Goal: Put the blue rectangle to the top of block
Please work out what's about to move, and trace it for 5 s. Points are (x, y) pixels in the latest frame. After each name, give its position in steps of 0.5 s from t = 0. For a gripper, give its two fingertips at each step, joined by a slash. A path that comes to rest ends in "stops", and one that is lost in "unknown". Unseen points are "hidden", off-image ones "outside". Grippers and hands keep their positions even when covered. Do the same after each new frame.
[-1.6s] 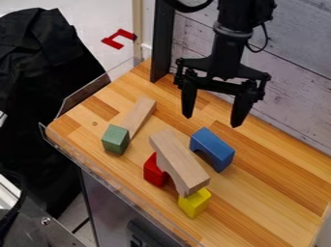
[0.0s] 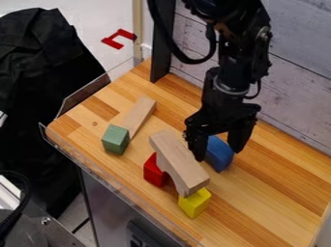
blue arch block: (212, 149) (212, 149) (212, 149) (210, 150) (215, 133) (224, 116) (228, 120) (229, 124) (218, 133) (207, 142) (191, 157)
black robot gripper: (200, 161)/(236, 153) (205, 166)/(239, 154) (209, 173)/(241, 157) (209, 183)/(233, 170) (215, 166)/(237, 154) (223, 151)/(249, 140) (227, 159)/(256, 146) (227, 166)/(260, 153) (216, 176)/(249, 162) (204, 185)/(238, 172) (191, 202)/(225, 186)

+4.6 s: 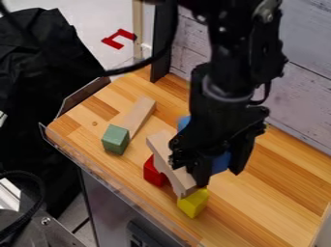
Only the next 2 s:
blue arch block: (204, 144) (191, 158) (187, 160) (183, 159) (181, 158)
black robot gripper: (202, 187)/(236, 174) (191, 202)/(225, 186) (188, 203)/(221, 187) (183, 200)/(215, 185) (180, 199)/(212, 184)

